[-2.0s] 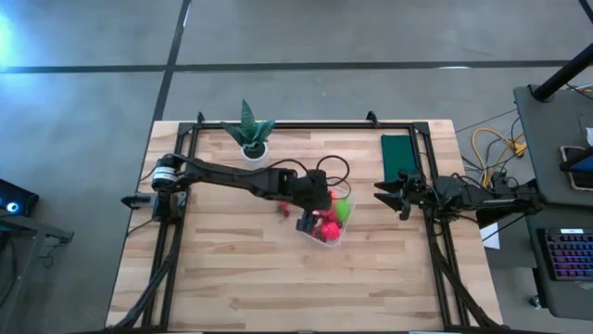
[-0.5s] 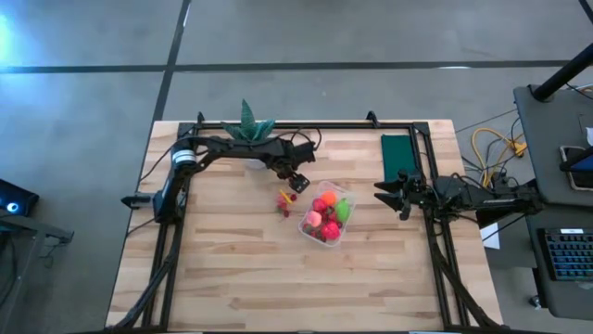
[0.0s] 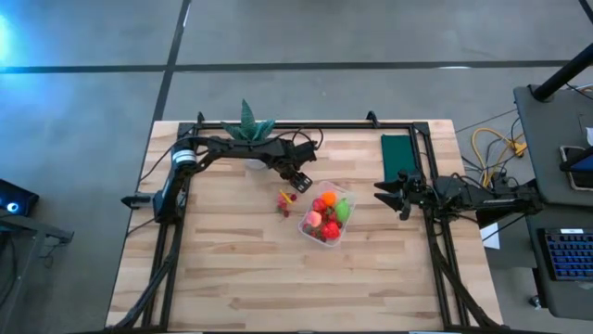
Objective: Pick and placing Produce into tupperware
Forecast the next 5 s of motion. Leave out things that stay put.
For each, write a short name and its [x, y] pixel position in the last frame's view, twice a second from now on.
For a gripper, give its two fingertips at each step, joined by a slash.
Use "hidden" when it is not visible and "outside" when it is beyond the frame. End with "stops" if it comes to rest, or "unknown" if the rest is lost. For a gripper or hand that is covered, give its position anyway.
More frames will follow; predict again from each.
robot's left gripper: [290, 174]/[298, 181] [290, 174]/[297, 181] [291, 176]/[296, 181] [287, 178]/[291, 183] [289, 177]/[294, 182] [289, 177]/[294, 182] [292, 178]/[294, 180] [320, 187]/[322, 189] [333, 210]/[336, 220] [289, 189]/[295, 199] [289, 191]/[293, 198]

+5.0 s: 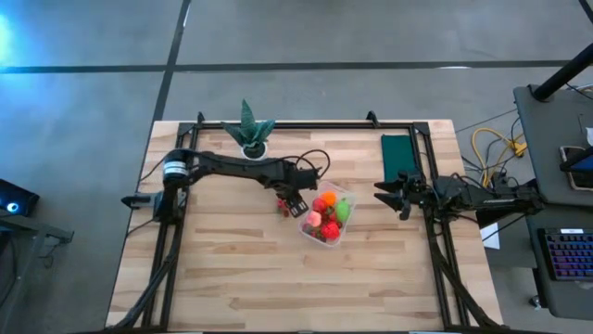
robot's left gripper: [289, 191]/[293, 198] [291, 194]/[295, 201] [293, 191]/[298, 197] [294, 192]/[298, 198] [293, 193]/[298, 199] [293, 194]/[296, 198] [308, 187]/[310, 190] [335, 204]/[337, 212] [300, 198]/[300, 212] [278, 199]/[273, 212] [290, 208]/[283, 219]

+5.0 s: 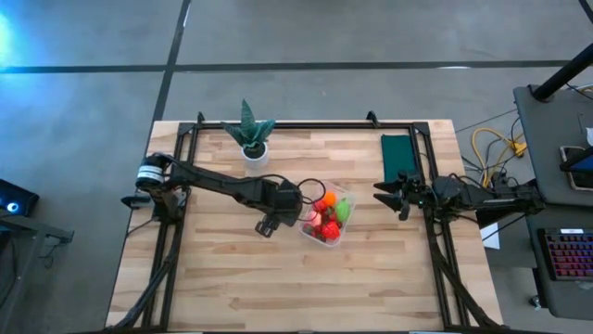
robot's left gripper: [290, 208]/[283, 219] [293, 208]/[286, 217] [291, 209]/[286, 216] [288, 211]/[282, 218] [291, 212]/[286, 219] [291, 213]/[287, 218] [290, 214]/[287, 218] [290, 211]/[287, 215] [324, 211]/[322, 216] [327, 197]/[327, 210] [283, 192]/[279, 205]

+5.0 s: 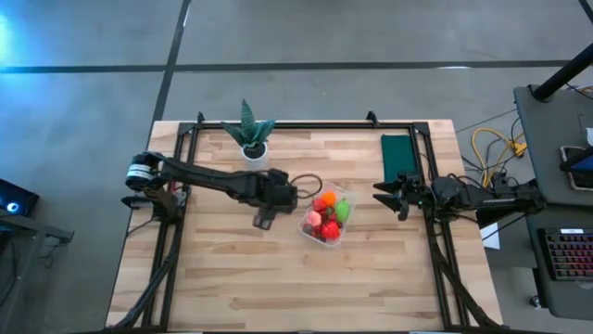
robot's left gripper: [283, 192]/[279, 205] [281, 203]/[277, 214] [285, 199]/[281, 211] [285, 199]/[282, 211] [284, 201]/[282, 212] [284, 201]/[282, 212] [284, 202]/[283, 209] [315, 201]/[314, 209] [336, 207]/[333, 222] [280, 187]/[276, 202] [282, 189]/[280, 200]

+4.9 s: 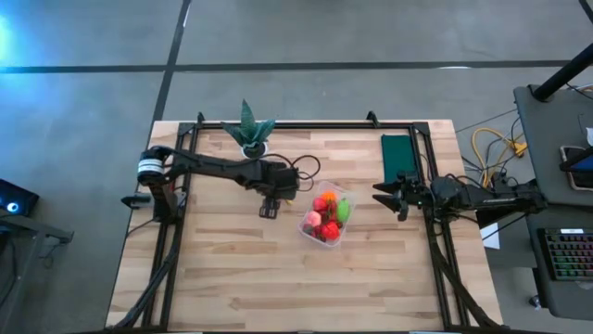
pinkish red strawberry: hidden [280, 198] [280, 198] [280, 198] [280, 198] [295, 201] [315, 206] [324, 208] [327, 212] stops
robot's left gripper: [280, 189]/[279, 200] [282, 190]/[281, 201] [282, 190]/[282, 201] [280, 191]/[281, 202] [281, 193]/[281, 201] [283, 193]/[283, 197] [322, 200]/[322, 204] [326, 197]/[326, 209] [288, 194]/[282, 205] [290, 187]/[284, 198] [288, 190]/[283, 199]

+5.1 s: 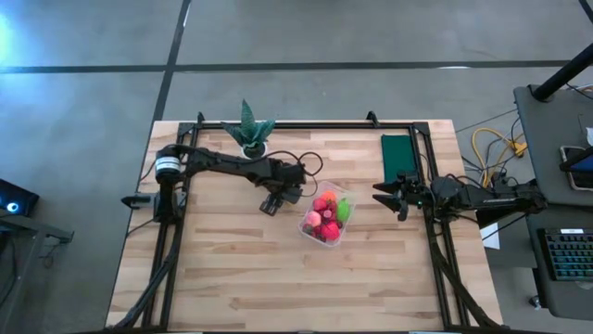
yellow toy banana: hidden hidden hidden [318, 205] [320, 220] stops
robot's left gripper: [288, 191]/[284, 200] [286, 196]/[284, 201] [285, 199]/[285, 199] [319, 201]/[319, 202] [326, 206]/[325, 213] [297, 186]/[298, 200] [249, 192]/[248, 206] [225, 188]/[222, 201] [218, 185]/[216, 198] [236, 205]/[235, 216] [240, 207]/[239, 219]

